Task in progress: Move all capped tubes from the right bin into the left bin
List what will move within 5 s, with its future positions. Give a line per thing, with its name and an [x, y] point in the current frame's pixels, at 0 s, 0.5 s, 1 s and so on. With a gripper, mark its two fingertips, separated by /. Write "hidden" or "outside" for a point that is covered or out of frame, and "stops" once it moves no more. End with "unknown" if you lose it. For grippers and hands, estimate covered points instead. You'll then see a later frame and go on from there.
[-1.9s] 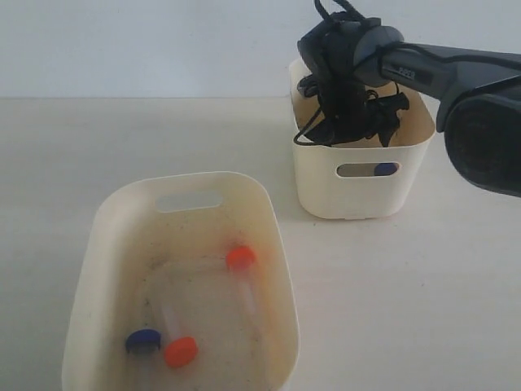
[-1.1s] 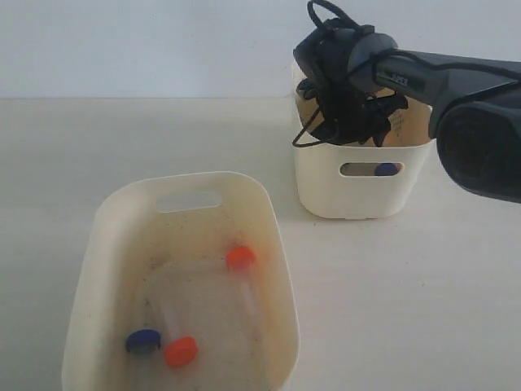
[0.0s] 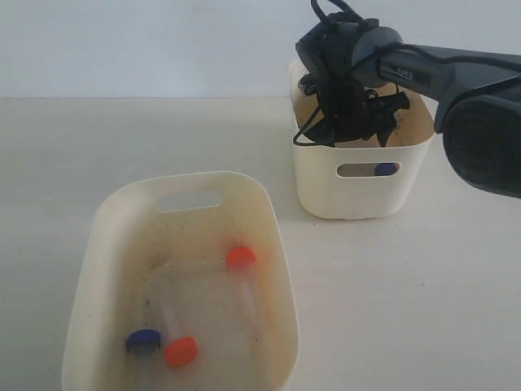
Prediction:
clear tube with blue cap: [381, 163] [381, 163] [381, 163] [381, 163] [383, 164] [384, 164] [385, 165] [385, 165] [385, 165] [390, 165] [393, 165]
cream plastic bin: [359, 142] [359, 142] [360, 142] [361, 142] [363, 142] [364, 142] [364, 143] [364, 143] [364, 143] [371, 143] [375, 143]
robot's right gripper: [340, 160]/[380, 143] [343, 162]/[383, 145] [354, 158]/[382, 144] [355, 146]/[384, 132] [361, 145]/[390, 130] [369, 157]/[384, 149] [367, 157]/[367, 157] [347, 157]/[387, 139] [347, 143]/[388, 126] [363, 172]/[404, 154] [370, 175]/[402, 161]

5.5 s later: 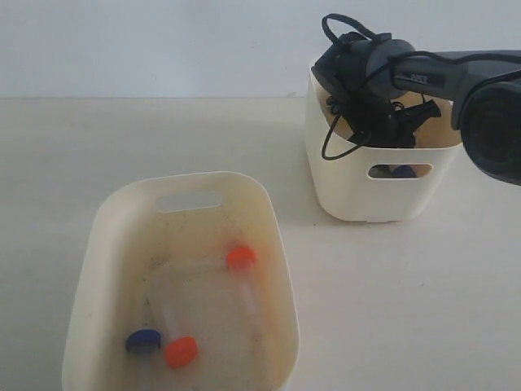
clear tube with blue cap: [396, 165] [396, 165] [384, 152] [385, 114] [355, 87] [220, 224] [221, 274] [222, 302] stops
robot's right gripper: [387, 177]/[406, 167] [385, 173]/[405, 164] [368, 164]/[389, 158] [371, 112]/[395, 106] [366, 51]/[397, 52] [173, 216]/[213, 212] [127, 250]/[230, 237] [200, 235]/[207, 234] [243, 220]/[249, 217] [420, 143]/[424, 145] outside

